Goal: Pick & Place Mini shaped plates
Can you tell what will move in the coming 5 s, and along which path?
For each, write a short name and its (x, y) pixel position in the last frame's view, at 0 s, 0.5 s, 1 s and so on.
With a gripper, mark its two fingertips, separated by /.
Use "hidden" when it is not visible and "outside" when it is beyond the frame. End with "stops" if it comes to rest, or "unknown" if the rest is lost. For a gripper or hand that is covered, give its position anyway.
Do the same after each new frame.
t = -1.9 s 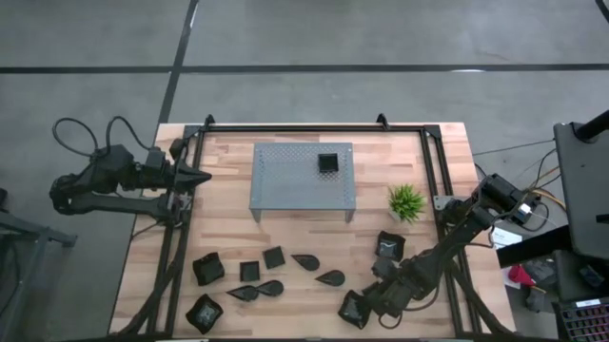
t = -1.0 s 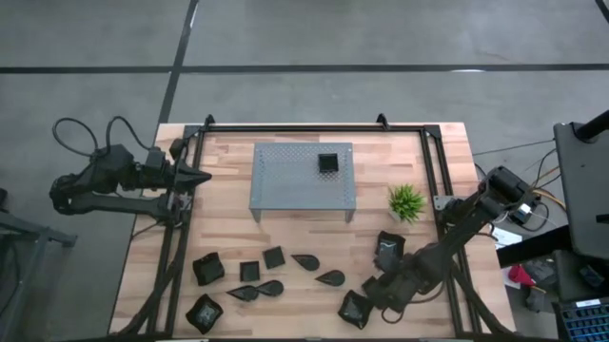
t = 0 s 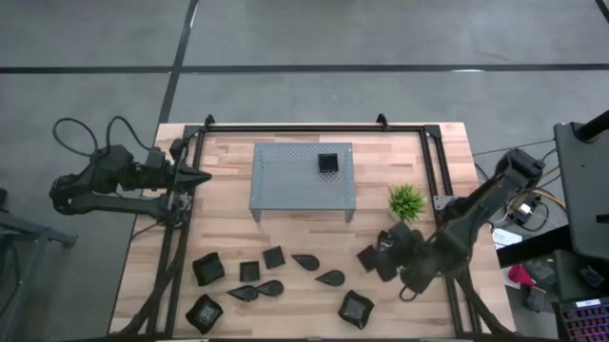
small black square plate: (369, 258) (362, 213) (347, 174) (333, 162) (327, 158) stops
robot's right gripper: (378, 254)/(378, 254) (372, 209)/(372, 209) (356, 171)/(356, 171) (341, 154)/(342, 154) (335, 156)/(335, 156) (335, 156)/(335, 156) (334, 156)/(336, 156) (333, 164)/(337, 162) (329, 195)/(331, 192) (331, 227)/(332, 223) (337, 237)/(337, 236)

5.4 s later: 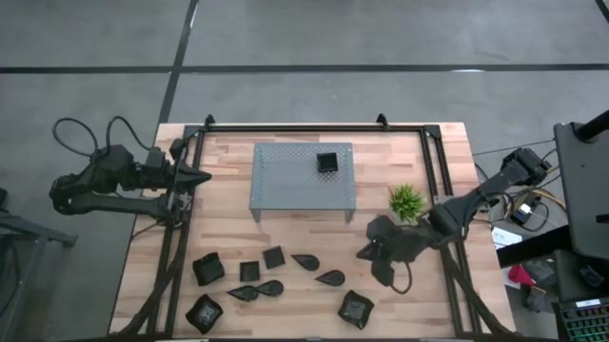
black flared square bowl: hidden hidden (390, 246) (389, 246) (387, 247) (386, 248) (381, 248) (357, 231) (324, 198) (302, 173) (299, 165)
robot's right gripper: (357, 257)/(357, 257) (371, 259)/(371, 257) (383, 276)/(385, 271) (388, 267)/(389, 263) (387, 264)/(388, 260) (388, 263)/(389, 261) (383, 265)/(383, 265) (361, 254)/(361, 254) (330, 208)/(330, 208) (298, 184)/(298, 184) (293, 173)/(293, 173)

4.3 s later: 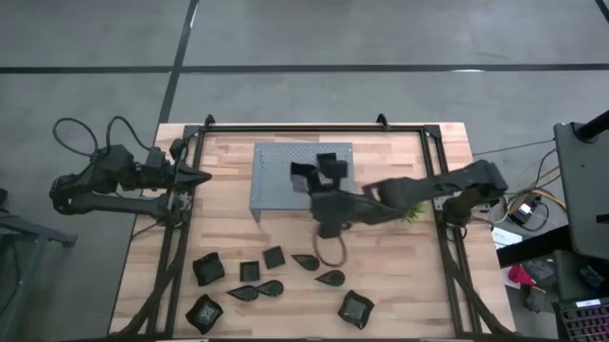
black flared square bowl: (304, 177) (300, 169) (297, 161) stops
robot's right gripper: (309, 192)/(309, 192) (293, 177)/(293, 177) (298, 172)/(298, 172) (297, 171)/(297, 171) (297, 172)/(297, 169) (308, 192)/(308, 187) (330, 250)/(331, 246) (351, 274)/(354, 266) (366, 282)/(369, 273) (357, 296)/(360, 288) (349, 311)/(351, 304)

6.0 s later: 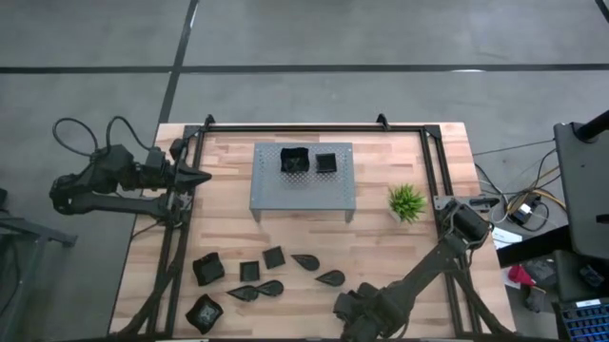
black flared square bowl: (350, 308) (350, 308) (350, 308) (351, 308) (351, 308) (350, 304) (348, 300) (346, 296) (339, 283) (317, 250) hidden
robot's right gripper: (346, 327)/(348, 321) (347, 331)/(348, 326) (347, 327)/(348, 323) (346, 327)/(348, 322) (348, 327)/(350, 323) (351, 320)/(351, 320) (349, 311)/(349, 311) (347, 306)/(347, 306) (341, 295)/(341, 295) (308, 254)/(308, 254) (292, 193)/(292, 193)

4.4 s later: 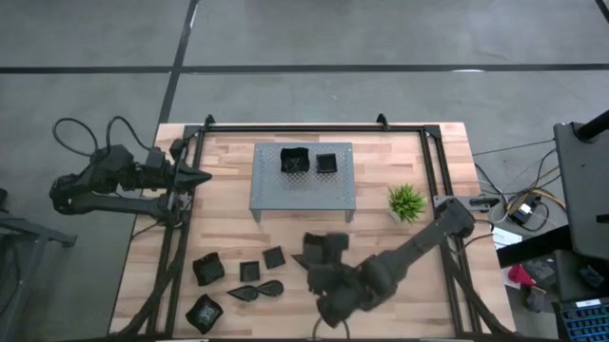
black flared square bowl: (317, 250) hidden hidden hidden hidden hidden (295, 157) stops
robot's right gripper: (314, 264)/(314, 264) (293, 204)/(293, 204) (291, 167)/(291, 167) (290, 167)/(290, 166) (292, 167)/(292, 167) (292, 168)/(292, 164) (289, 180)/(289, 172) (291, 223)/(291, 222) (286, 256)/(286, 256) (273, 267)/(273, 263) (274, 268)/(273, 262)

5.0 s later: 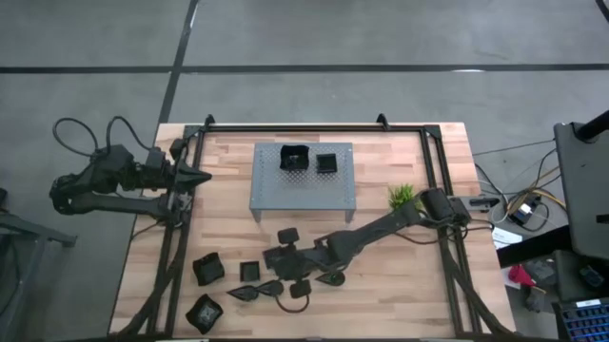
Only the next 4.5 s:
small black square plate: (274, 257) (274, 257) (274, 257) (274, 257) (274, 257) (276, 256) (276, 251) (291, 227) (317, 187) (326, 167)
robot's right gripper: (274, 268)/(273, 262) (272, 272)/(271, 265) (273, 273)/(271, 267) (273, 272)/(272, 266) (274, 269)/(273, 265) (275, 265)/(275, 265) (271, 259)/(271, 258) (288, 234)/(288, 234) (318, 192)/(318, 192) (324, 169)/(324, 169)

